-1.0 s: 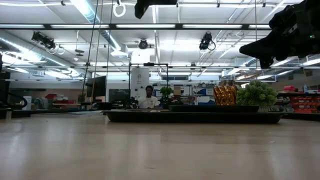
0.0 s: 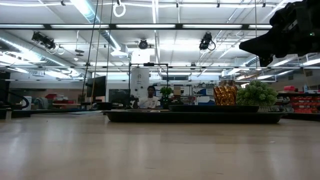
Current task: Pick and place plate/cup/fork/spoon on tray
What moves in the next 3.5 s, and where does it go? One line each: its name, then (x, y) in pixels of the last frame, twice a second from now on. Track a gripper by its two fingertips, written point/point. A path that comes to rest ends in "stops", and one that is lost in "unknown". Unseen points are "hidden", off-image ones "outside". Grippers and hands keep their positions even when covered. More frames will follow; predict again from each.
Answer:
robot's left gripper: outside outside outside (37, 9)/(34, 7) (49, 20)/(46, 19) (49, 17)/(47, 16) stops

